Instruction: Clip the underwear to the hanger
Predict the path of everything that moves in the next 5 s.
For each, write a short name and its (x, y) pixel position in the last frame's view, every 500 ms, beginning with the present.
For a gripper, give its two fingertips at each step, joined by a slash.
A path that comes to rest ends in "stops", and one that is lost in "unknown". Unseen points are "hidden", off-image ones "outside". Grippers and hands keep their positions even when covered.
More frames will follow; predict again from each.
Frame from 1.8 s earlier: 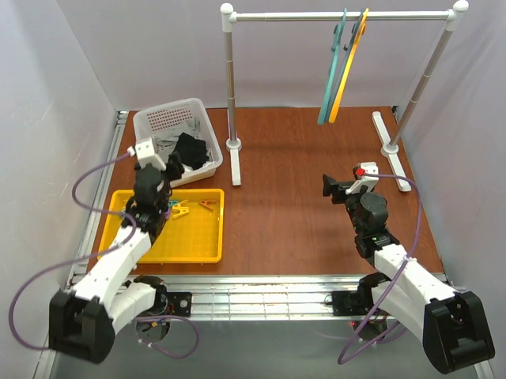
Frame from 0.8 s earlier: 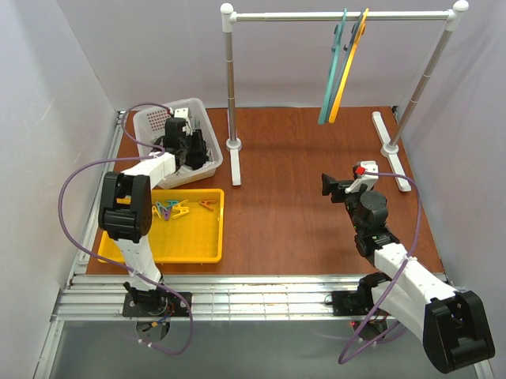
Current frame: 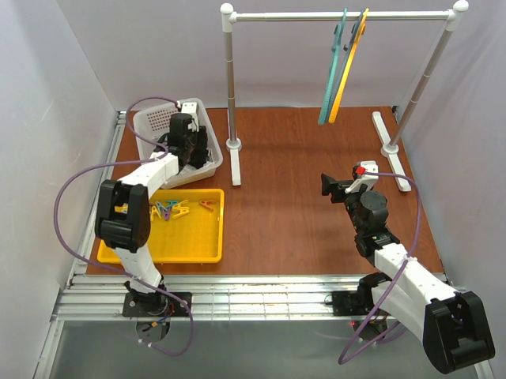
black underwear: (192, 152) (223, 151) (267, 191) (288, 219) (287, 219) (286, 221) (285, 208) (286, 210) (286, 212) (286, 211) (289, 209)
left gripper: (199, 134)/(205, 136) (225, 127)/(228, 130) (260, 163)/(261, 166) (271, 196)/(273, 203) (268, 204)/(271, 212) (269, 211)/(270, 215) (268, 197)/(270, 200) (264, 200)/(265, 203) (263, 198)/(264, 201) (263, 194)/(264, 197) (262, 192)/(264, 195)
right gripper: (321, 175)/(323, 173) (321, 175)/(323, 173) (323, 175)/(326, 172) (320, 176)/(324, 174) (311, 184)/(318, 182) (307, 193)/(312, 191) (313, 182)/(316, 180) (305, 198)/(310, 193) (293, 198)/(299, 191) (283, 193)/(288, 185) (285, 185)/(288, 181)

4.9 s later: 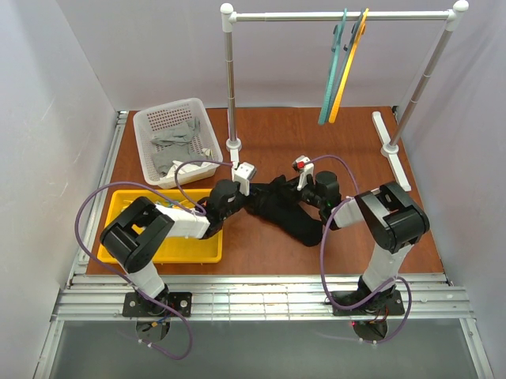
black underwear: (286, 210) (302, 205) (307, 203) (298, 206) (300, 211) (300, 211) (301, 211) (302, 207) (303, 200) (303, 193) (295, 191)
left gripper: (263, 193)/(264, 197) (262, 187)/(263, 190) (260, 181)/(261, 185) (259, 181)/(260, 185) (273, 213)/(274, 219) (282, 231)/(280, 240) (286, 235)/(284, 241) (280, 223)/(280, 227) (272, 197)/(273, 200) (265, 173)/(266, 176) (258, 188)/(258, 191)
right gripper: (281, 186)/(283, 183) (304, 177)/(306, 174) (315, 172)/(317, 168) (308, 171)/(310, 168) (312, 187)/(315, 183) (314, 216)/(319, 209) (314, 223)/(317, 217) (314, 214)/(317, 211) (316, 196)/(319, 193) (318, 180)/(320, 177) (307, 193)/(310, 189)

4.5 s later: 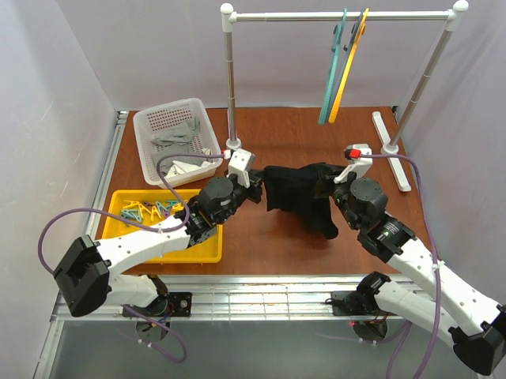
black underwear: (304, 193) (296, 191) (288, 189) (287, 194) (287, 195) (287, 196) (288, 196) stops
teal hanger: (332, 68) (332, 68) (332, 68) (332, 68) (332, 68) (331, 69) (331, 71) (330, 73) (329, 75) (329, 77) (328, 79)
white and steel clothes rack: (332, 83) (332, 83) (332, 83) (332, 83) (332, 83) (332, 85) (331, 88) (330, 90) (330, 93) (329, 96) (329, 98)
grey-blue hanger: (344, 66) (344, 66) (344, 66) (344, 66) (344, 66) (344, 67) (344, 69) (344, 71) (344, 73) stops
yellow hanger: (349, 66) (349, 66) (349, 66) (349, 66) (349, 66) (349, 67) (349, 69) (349, 71) (349, 73) stops
left gripper: (266, 172)/(266, 175) (258, 187)/(259, 190) (251, 202)/(251, 205) (252, 206)/(253, 209) (245, 197)/(245, 200) (242, 194)/(243, 197) (240, 193)/(241, 196) (239, 192)/(240, 195) (238, 191)/(239, 194) stops
right gripper: (319, 179)/(321, 176) (308, 193)/(311, 189) (297, 206)/(301, 201) (293, 209)/(296, 205) (287, 211)/(290, 208) (287, 206)/(291, 203) (290, 198)/(293, 195) (292, 191)/(296, 188) (295, 184)/(299, 181) (297, 176)/(301, 173) (300, 169)/(304, 166)

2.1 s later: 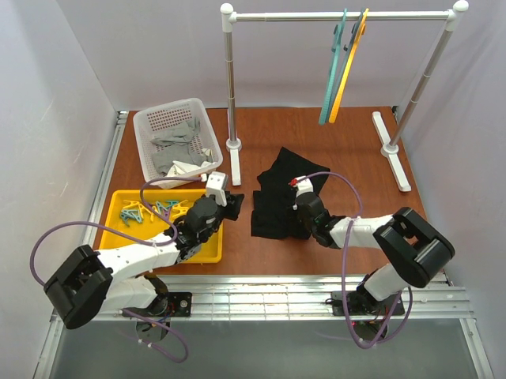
teal hanger: (332, 68) (331, 70) (331, 72) (330, 74) (329, 76) (328, 78) (328, 80) (327, 82) (326, 83) (325, 85) (325, 87)
white and steel clothes rack: (332, 83) (331, 86) (331, 88) (330, 91) (330, 94) (329, 96) (328, 99) (328, 102) (327, 104) (327, 107) (326, 110)
grey-blue hanger: (344, 66) (344, 68) (344, 70) (344, 72) (344, 74) (344, 76) (344, 78) (344, 80) (344, 82) stops
yellow hanger: (349, 66) (349, 67) (349, 69) (349, 71) (349, 73) (350, 75) (350, 77) (350, 79) (350, 81) stops
left gripper: (243, 194)/(244, 197) (241, 193)/(242, 197) (240, 193)/(241, 196) (239, 192)/(240, 195) (238, 191)/(238, 194) (236, 190)/(237, 193) (235, 189)/(236, 192) (234, 188)/(235, 191) (233, 187)/(233, 191) stops
right gripper: (285, 212)/(289, 208) (288, 204)/(291, 201) (290, 197)/(294, 194) (293, 190)/(297, 186) (295, 182)/(299, 179) (298, 175)/(302, 172) (300, 168)/(305, 164) (303, 160)/(307, 157) (305, 153)/(310, 150) (308, 145)/(313, 142) (310, 138)/(315, 135)

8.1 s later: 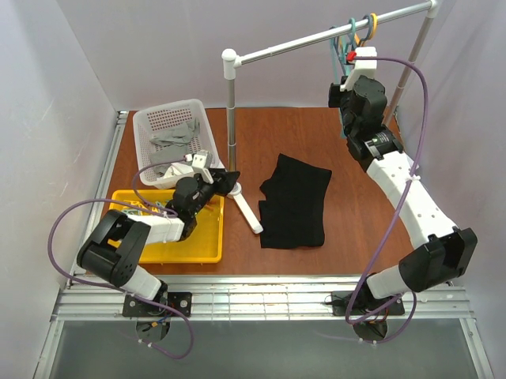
black underwear: (294, 203) (294, 203) (294, 203) (294, 203) (294, 203) (294, 203) (294, 203) (294, 203) (288, 209) (284, 211) (278, 212)
teal hanger: (342, 75) (340, 81) (340, 84) (340, 98) (334, 143) (337, 169) (340, 182) (340, 193) (324, 203) (317, 205) (315, 203)
white and steel clothes rack: (320, 104) (324, 106) (328, 103) (332, 92) (331, 85) stops
grey-blue hanger: (352, 69) (357, 74) (364, 73) (368, 63) (366, 58) (365, 58) (366, 58) (365, 59) stops
yellow hanger: (359, 69) (364, 73) (370, 71) (374, 61) (370, 56) (370, 56) (371, 56) (370, 58) stops
left gripper: (235, 171)/(240, 174) (240, 163)/(248, 166) (246, 153)/(253, 156) (250, 137)/(255, 141) (247, 127)/(251, 130) (240, 132)/(247, 135) (240, 147)/(251, 152) (260, 168)/(275, 179) (288, 196)/(292, 202) (291, 204)/(294, 208) (283, 203)/(285, 207)
right gripper: (332, 85)/(336, 84) (334, 99)/(337, 97) (336, 107)/(340, 105) (338, 123)/(342, 121) (334, 162)/(337, 160) (333, 181)/(336, 179) (333, 189)/(336, 188) (331, 197)/(334, 196) (323, 208)/(326, 206) (315, 208)/(318, 206) (310, 206)/(313, 203)

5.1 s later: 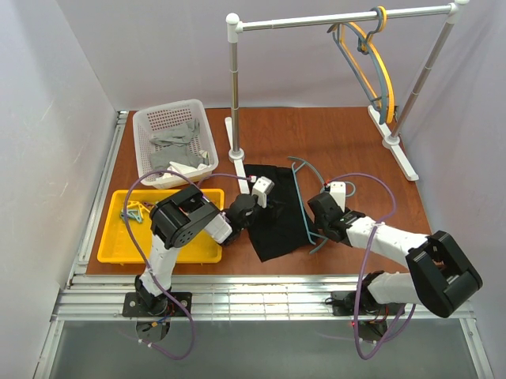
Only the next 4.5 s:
black underwear: (276, 212) (267, 213) (266, 213) (266, 213) (266, 213) (269, 210) (271, 206) stops
left gripper: (281, 203)/(283, 207) (269, 201)/(271, 205) (266, 198)/(268, 203) (267, 194)/(269, 198) (269, 204)/(271, 208) (274, 204)/(275, 208) (272, 196)/(274, 200) (265, 187)/(268, 190) (216, 190)/(222, 193) (188, 196)/(197, 198)
right gripper: (309, 205)/(312, 203) (309, 203)/(313, 200) (312, 201)/(317, 197) (307, 207)/(311, 203) (306, 208)/(310, 204) (308, 207)/(312, 203) (304, 201)/(309, 196) (296, 191)/(301, 187) (277, 181)/(281, 176) (264, 173)/(269, 169)

